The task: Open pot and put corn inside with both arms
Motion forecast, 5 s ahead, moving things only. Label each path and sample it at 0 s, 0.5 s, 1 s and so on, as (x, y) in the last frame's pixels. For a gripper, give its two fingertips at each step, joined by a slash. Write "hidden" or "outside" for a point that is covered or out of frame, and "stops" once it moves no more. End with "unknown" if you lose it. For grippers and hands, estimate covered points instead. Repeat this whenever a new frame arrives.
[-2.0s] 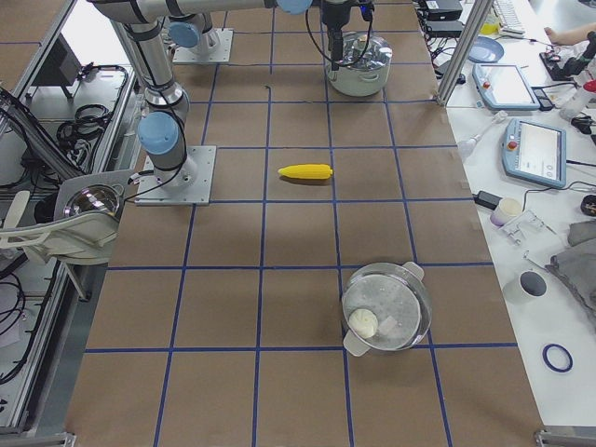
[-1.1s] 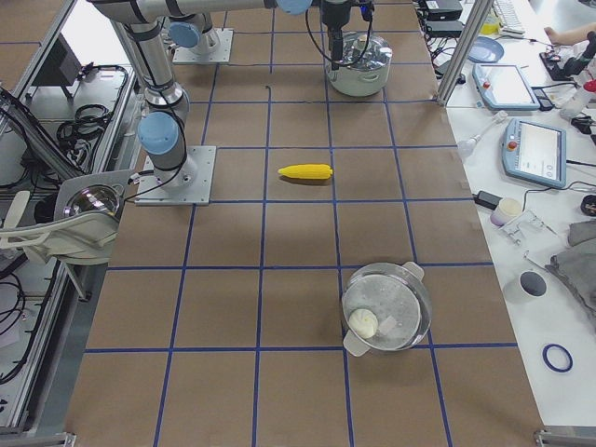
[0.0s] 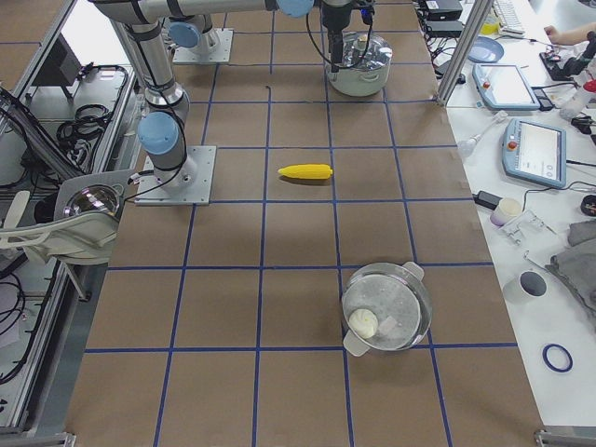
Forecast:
glass pot lid: (361, 49) (361, 49) (361, 49) (361, 49) (361, 49) (361, 49) (361, 49) (362, 47) (366, 37) (370, 28) (361, 10)
robot's left gripper: outside outside outside outside outside/(331, 5) (360, 7)/(365, 18) (368, 30)/(375, 41) (366, 38)/(370, 49) (366, 40)/(369, 46) (374, 18)/(376, 24) outside/(362, 5)
robot's right gripper: (332, 54)/(335, 72) (334, 55)/(337, 72) (337, 63)/(338, 82) (333, 84)/(333, 103) (334, 112)/(333, 132) (327, 144)/(325, 163) (318, 160)/(316, 179) (316, 162)/(316, 181) (315, 166)/(315, 181) stops

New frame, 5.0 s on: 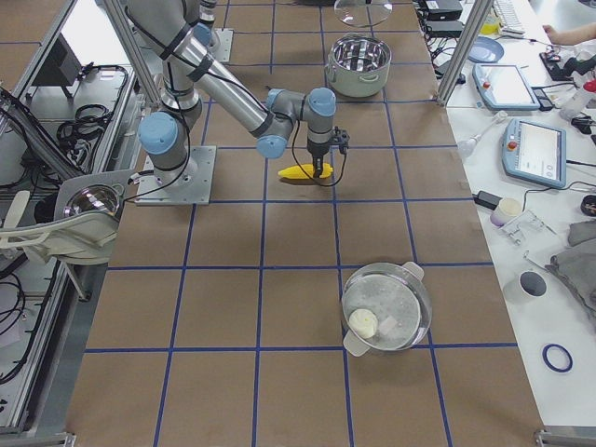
yellow corn cob: (305, 171) (316, 159) (343, 117) (351, 86) (358, 55) (361, 42) (360, 49) (360, 59) stops
glass pot lid: (363, 9) (339, 18) (327, 31) stops
robot's left gripper: outside/(364, 5) (342, 12)/(341, 17) (333, 23)/(332, 28) (333, 19)/(331, 28) outside/(330, 7) outside outside outside outside stops
robot's right gripper: (316, 169)/(316, 177) (326, 158)/(327, 165) (352, 115)/(354, 122) (366, 72)/(368, 78) (374, 40)/(375, 45) (370, 41)/(371, 46) (369, 47)/(369, 53) (366, 43)/(368, 57) (368, 33)/(372, 51) (357, 49)/(363, 68) (324, 47)/(330, 67)

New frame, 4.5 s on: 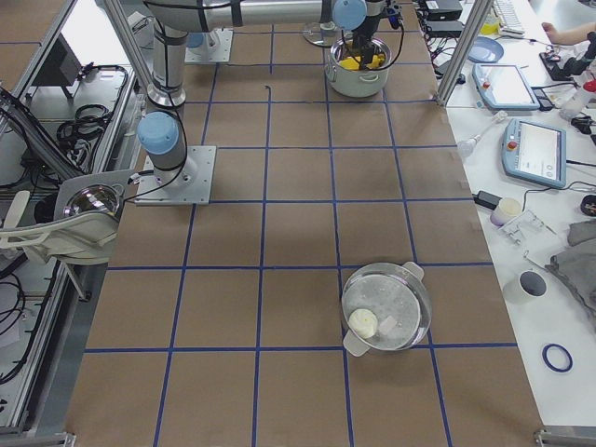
robot's right gripper: (355, 50)/(362, 69) (322, 47)/(329, 67) (314, 47)/(321, 66) (327, 50)/(333, 68) (334, 49)/(340, 67) (336, 48)/(339, 66) (336, 46)/(338, 65) (334, 44)/(335, 63) (333, 45)/(335, 64) stops

